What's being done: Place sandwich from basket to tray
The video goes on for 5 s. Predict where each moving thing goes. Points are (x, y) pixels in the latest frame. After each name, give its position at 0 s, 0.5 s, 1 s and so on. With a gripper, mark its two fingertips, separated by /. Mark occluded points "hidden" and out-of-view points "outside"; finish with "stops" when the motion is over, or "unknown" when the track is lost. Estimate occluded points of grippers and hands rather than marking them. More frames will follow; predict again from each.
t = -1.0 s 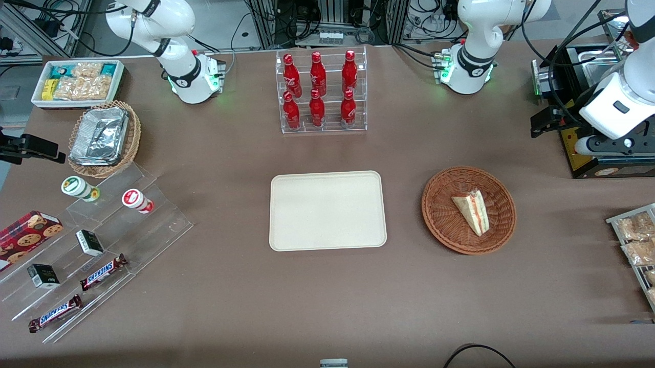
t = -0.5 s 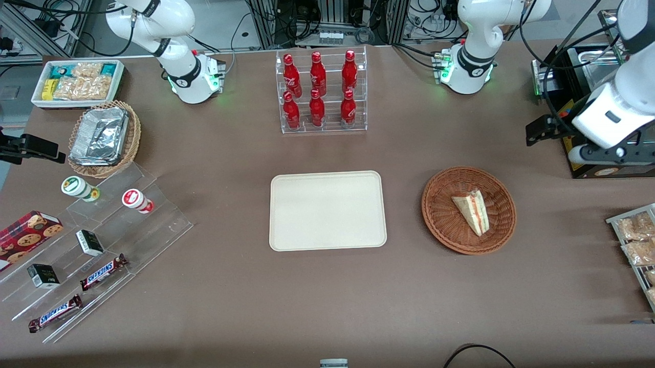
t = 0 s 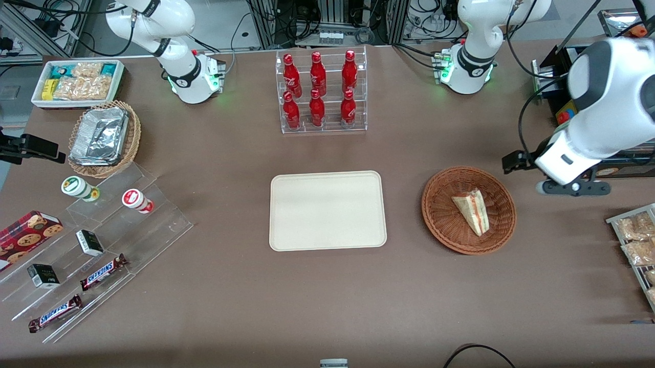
triangular sandwich: (472, 212) (472, 212) (472, 212) (472, 212) (472, 212) (472, 212) (472, 212) (474, 214) (448, 217) (395, 217) (346, 213)
gripper: (506, 171)/(543, 172) (491, 185)/(523, 185) (478, 194)/(504, 182) (469, 202)/(489, 185) (464, 205)/(484, 188) (461, 208)/(480, 191) (465, 203)/(475, 196) (477, 199)/(481, 196) (447, 201)/(452, 199) (393, 203)/(398, 202) (343, 198)/(347, 197)

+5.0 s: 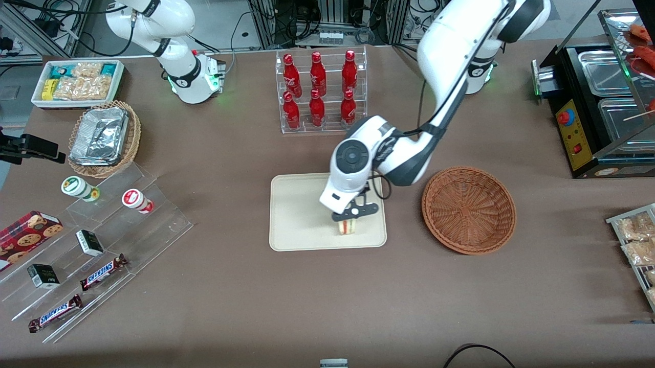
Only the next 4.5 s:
triangular sandwich: (346, 213) (339, 211) (333, 210) stops
gripper: (343, 198)/(347, 197) (326, 194)/(330, 193) (325, 195)/(329, 194) (316, 198)/(333, 193) (312, 200)/(340, 192) (349, 207)/(379, 201) (393, 215)/(426, 211) (411, 213)/(446, 208) (448, 201)/(485, 198) (491, 176)/(529, 178)

